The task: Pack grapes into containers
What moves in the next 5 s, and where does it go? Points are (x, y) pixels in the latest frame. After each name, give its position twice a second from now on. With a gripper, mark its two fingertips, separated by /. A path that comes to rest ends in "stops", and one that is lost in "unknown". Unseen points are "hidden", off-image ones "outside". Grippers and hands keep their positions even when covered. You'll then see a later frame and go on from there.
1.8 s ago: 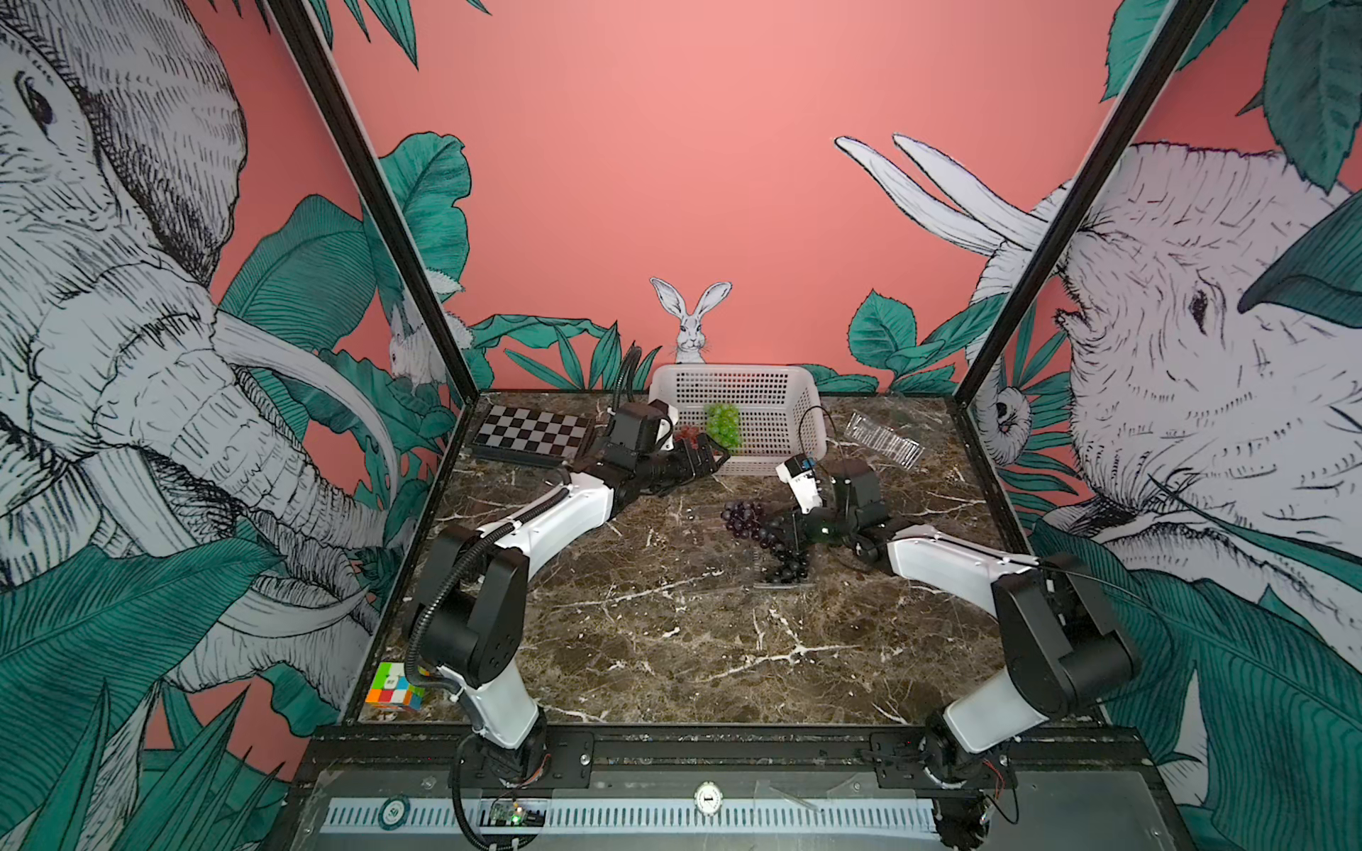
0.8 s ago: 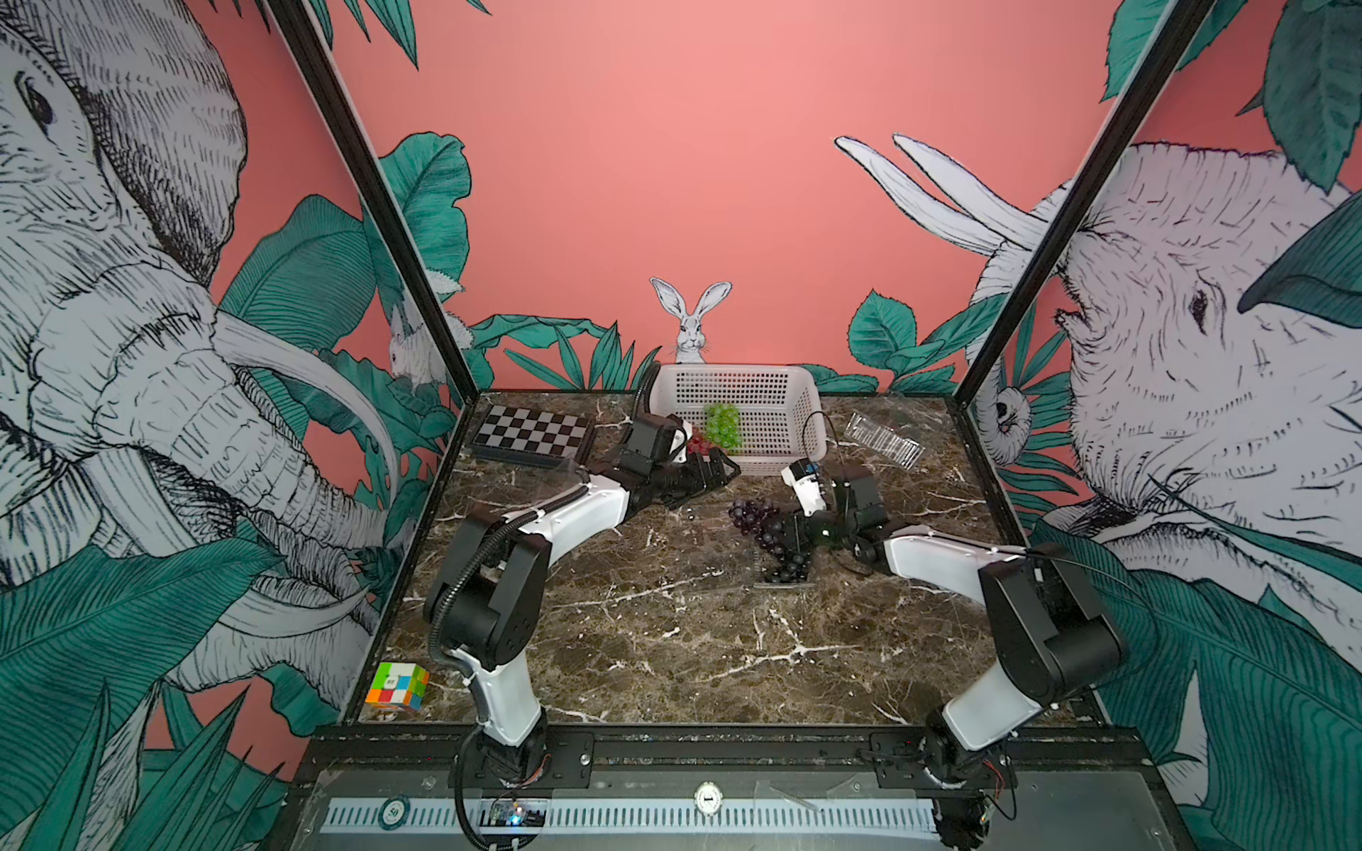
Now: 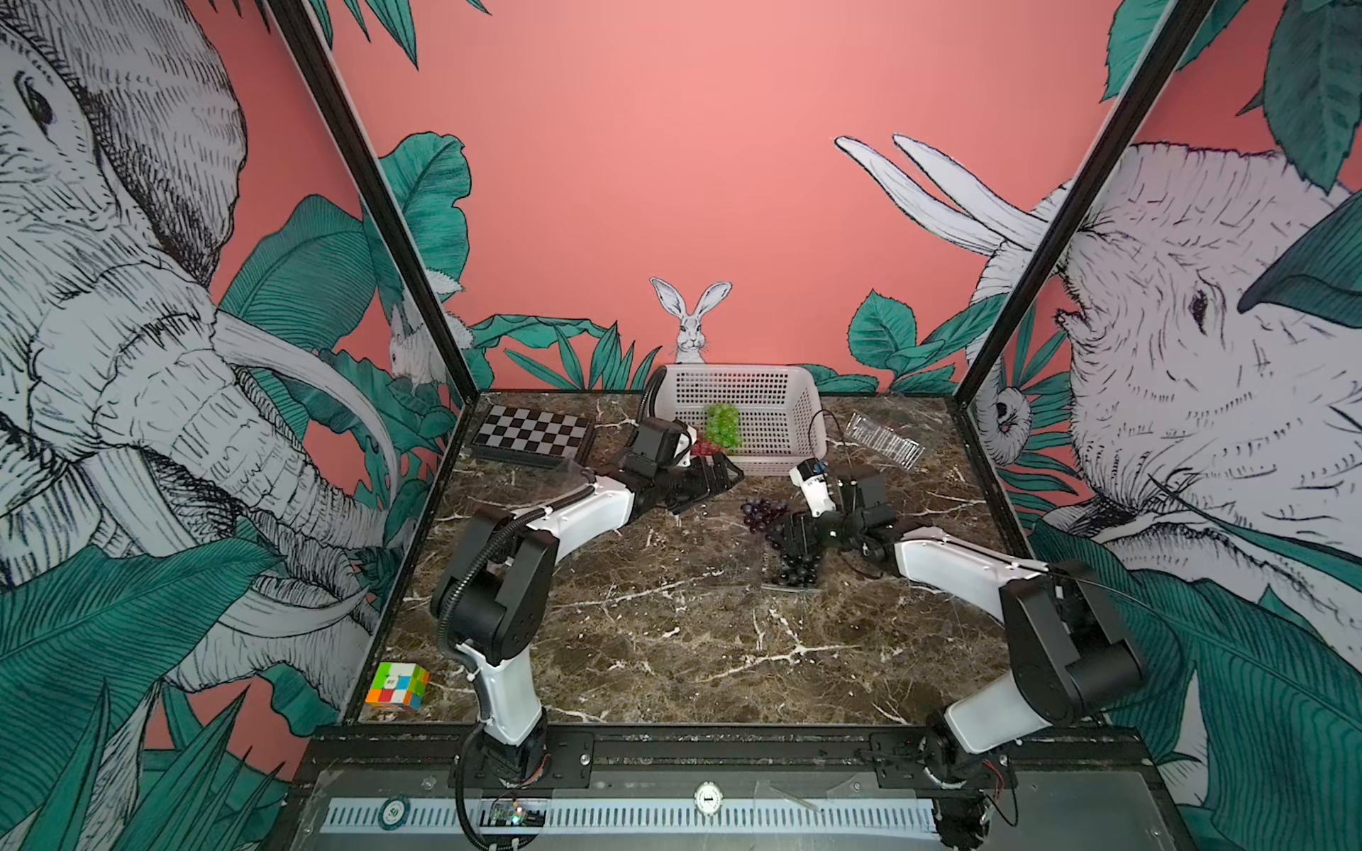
robot's left gripper: (708, 494)/(743, 476) (712, 494)/(747, 477) (726, 502)/(761, 486) (733, 498)/(769, 483) (739, 492)/(774, 478) (748, 503)/(784, 490) (759, 512)/(796, 501) (764, 525)/(802, 514) (780, 536)/(818, 525) (785, 539)/(824, 529) (766, 526)/(804, 516)
robot's right gripper: (767, 529)/(790, 522) (776, 519)/(808, 513) (815, 529)/(841, 535) (815, 533)/(826, 537) (809, 521)/(817, 525) stops

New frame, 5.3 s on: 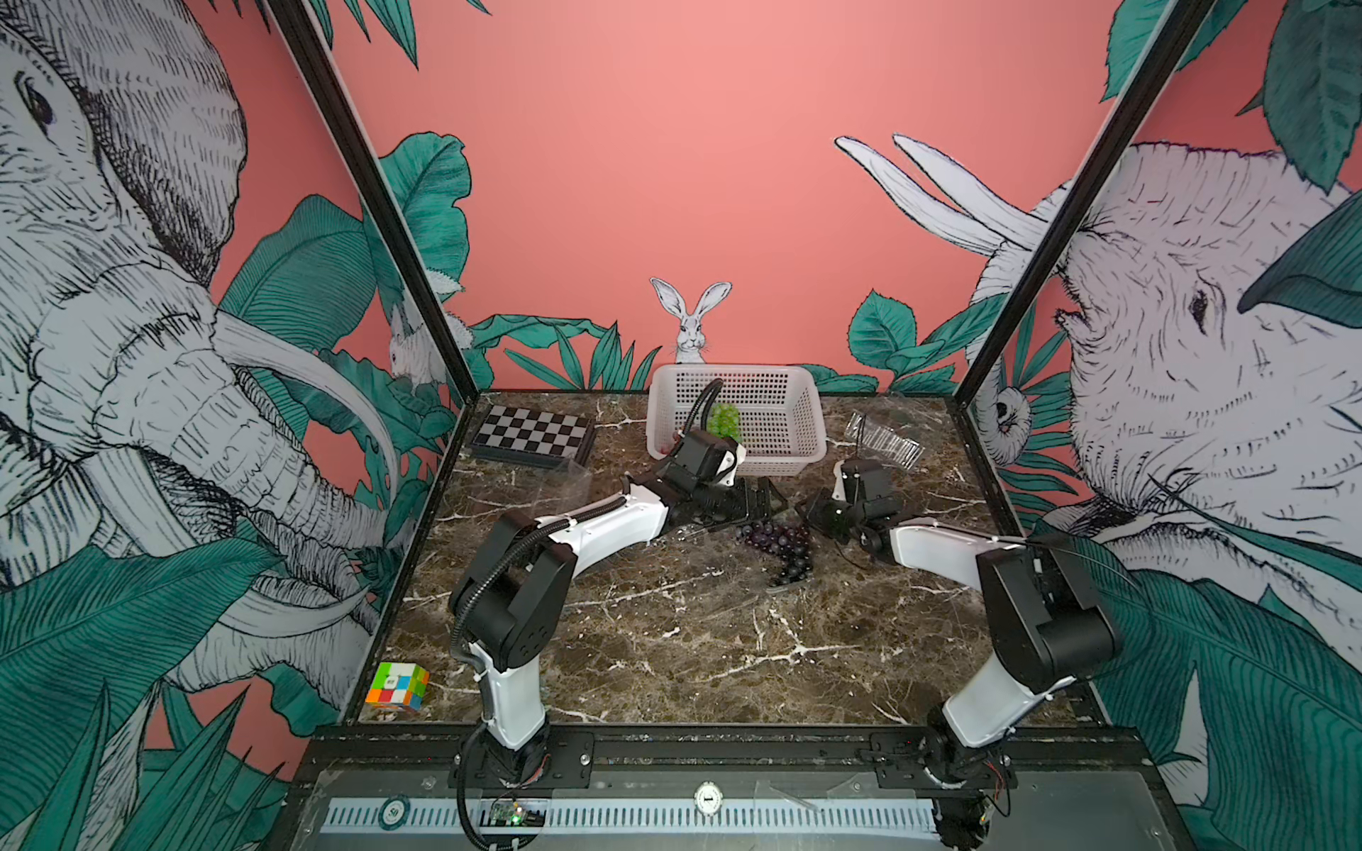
robot's left gripper: (748, 516)/(787, 506) (745, 524)/(783, 512) (766, 534)/(804, 520) (736, 510)/(774, 495) (685, 518)/(719, 496) (685, 528)/(715, 501) stops
robot's right gripper: (795, 507)/(802, 512) (788, 503)/(794, 509) (790, 501)/(796, 509) (786, 496)/(802, 514) (763, 490)/(791, 498) (734, 534)/(757, 532) (721, 554)/(742, 550) (719, 554)/(735, 551) (730, 546)/(730, 546) (772, 553)/(772, 553) (784, 553)/(784, 553)

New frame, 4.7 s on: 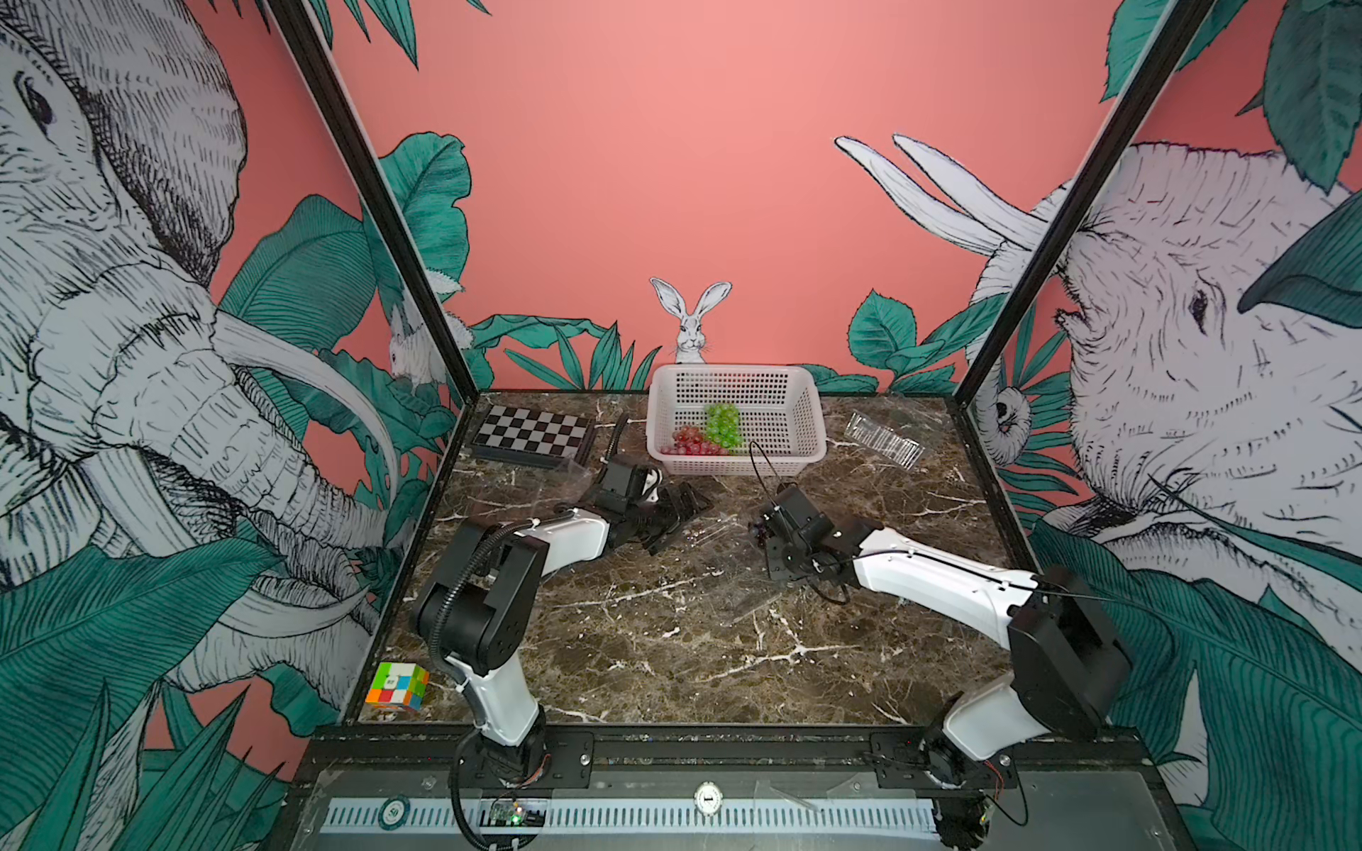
robot's left gripper: (681, 533)/(711, 505) (679, 534)/(709, 507) (708, 525)/(741, 501) (705, 538)/(737, 513) (699, 535)/(732, 512) stops
robot's right gripper: (781, 557)/(781, 557) (782, 552)/(782, 552) (781, 546)/(781, 546) (798, 555)/(798, 555) (808, 561)/(808, 561) (822, 565)/(822, 565) (827, 560)/(827, 560) (815, 553)/(831, 553) (800, 535)/(822, 534) (782, 526)/(792, 525) (777, 518)/(792, 517)

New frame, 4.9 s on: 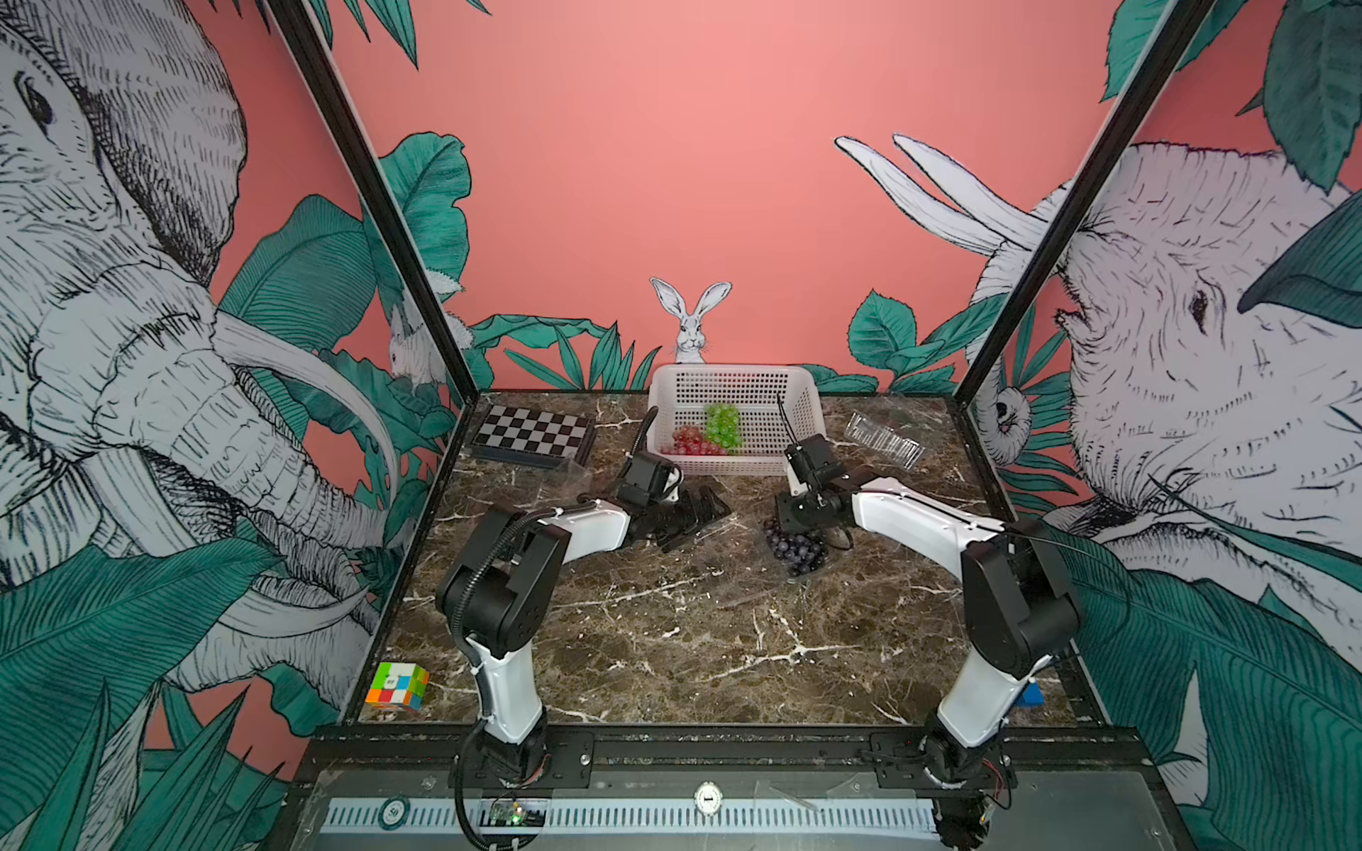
dark purple grape bunch: (796, 545) (796, 545) (796, 545) (796, 543) (790, 541) (782, 539) (779, 538) (779, 538) (775, 535) (768, 531) (764, 530)
clear plastic clamshell container: (775, 566) (775, 566) (775, 566) (775, 566) (768, 564) (762, 564) (760, 564) (760, 564) (754, 557) (745, 545) (739, 541)
robot's left gripper: (694, 534)/(727, 511) (693, 533)/(727, 511) (692, 533)/(727, 511) (686, 522)/(724, 504) (667, 551)/(708, 534) (673, 556)/(711, 536) (675, 541)/(712, 521) (671, 542)/(708, 523) (661, 545)/(699, 525) (645, 546)/(681, 523) (654, 541)/(688, 516)
robot's right gripper: (777, 519)/(789, 519) (778, 522)/(796, 521) (775, 529)/(788, 527) (787, 513)/(820, 511) (790, 525)/(833, 531) (775, 526)/(813, 540) (786, 520)/(824, 531) (799, 515)/(822, 519) (800, 521)/(808, 523) (789, 523)/(798, 527) (781, 524)/(798, 530)

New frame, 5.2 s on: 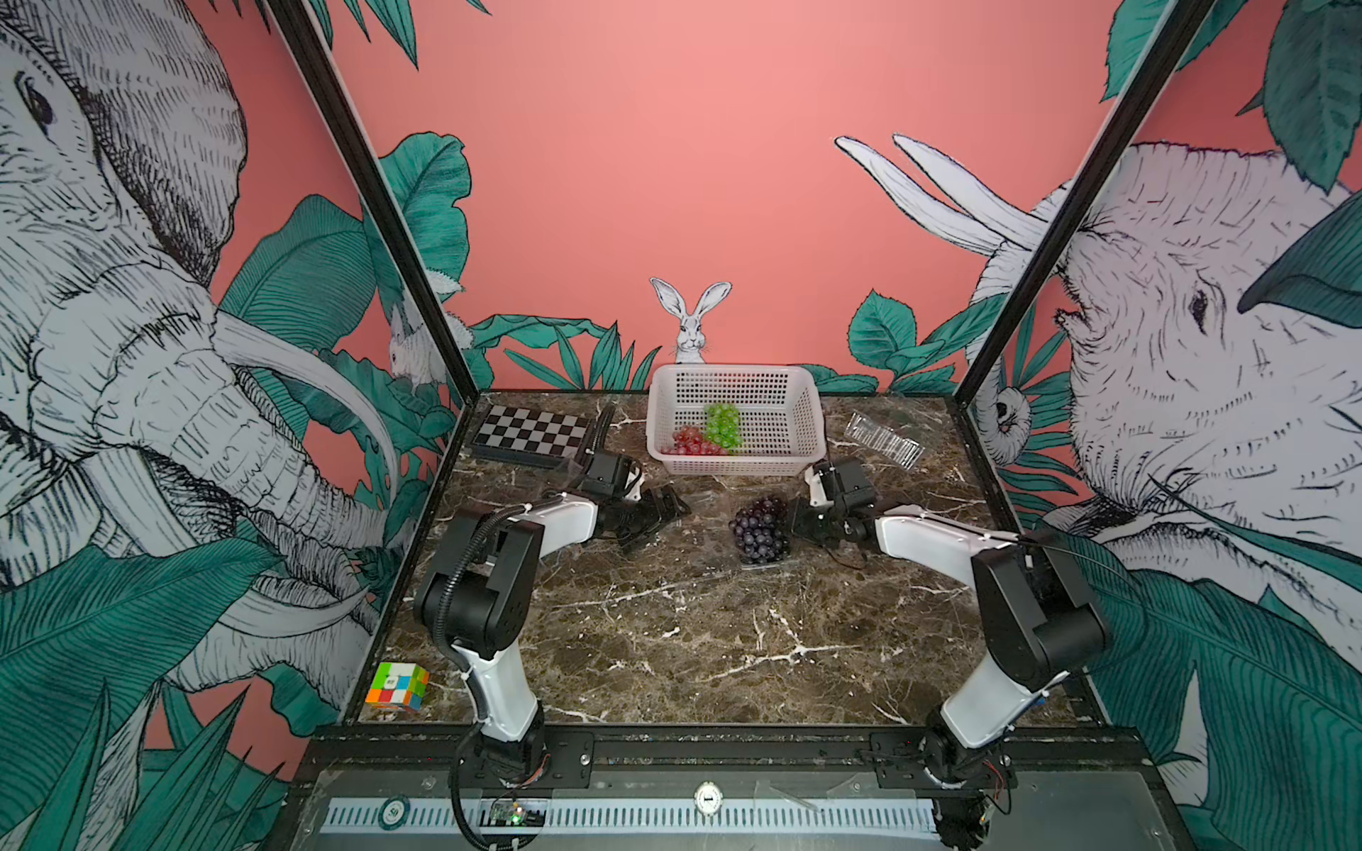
robot's left gripper: (656, 536)/(690, 512) (658, 534)/(691, 509) (659, 522)/(691, 499) (664, 506)/(698, 485) (687, 489)/(723, 472) (711, 483)/(748, 468) (747, 480)/(784, 469) (764, 501)/(802, 490) stops

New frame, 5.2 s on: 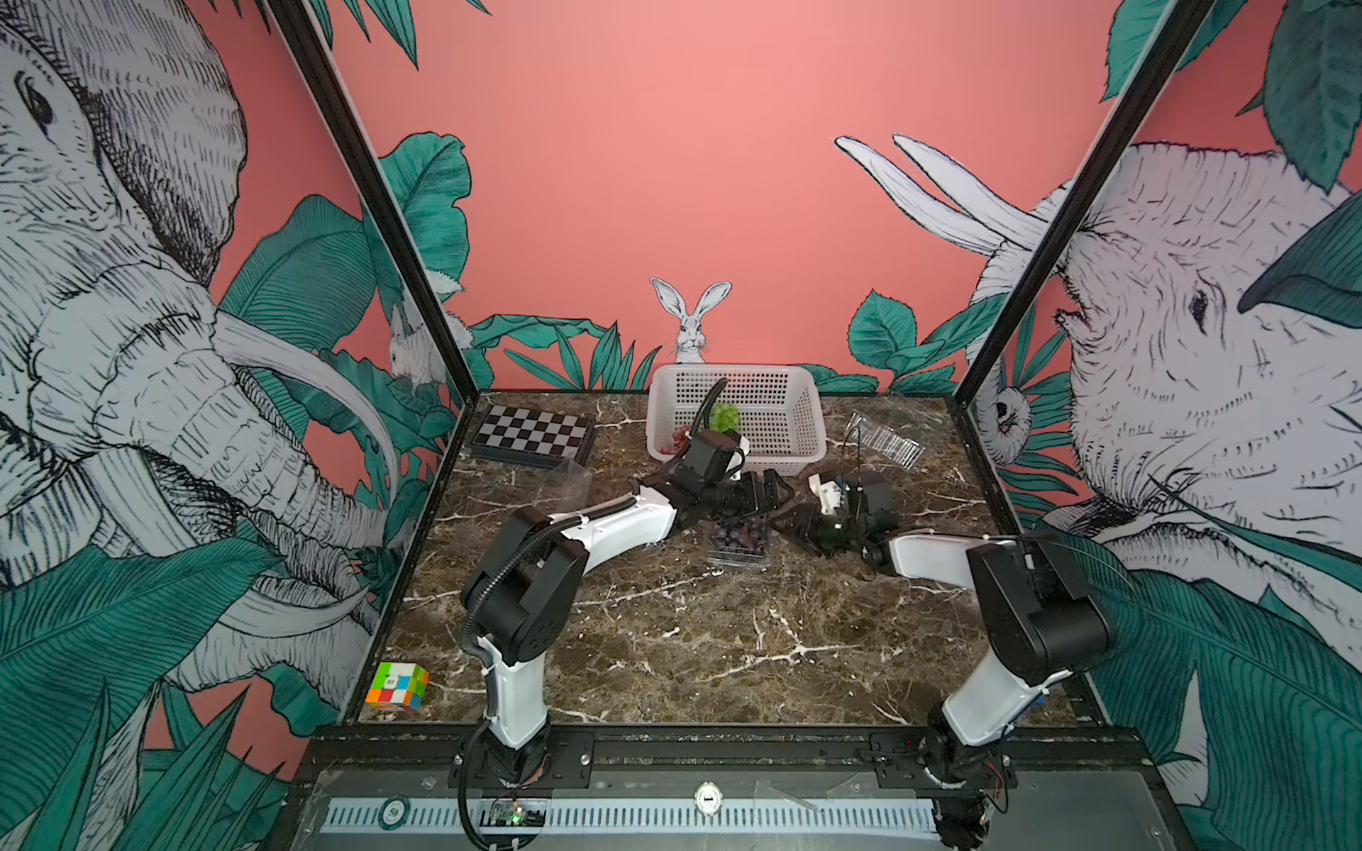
robot's right gripper: (769, 525)/(778, 534) (771, 531)/(780, 540) (772, 505)/(780, 514) (773, 496)/(778, 504) (772, 492)/(775, 499) (772, 499)/(775, 505) stops

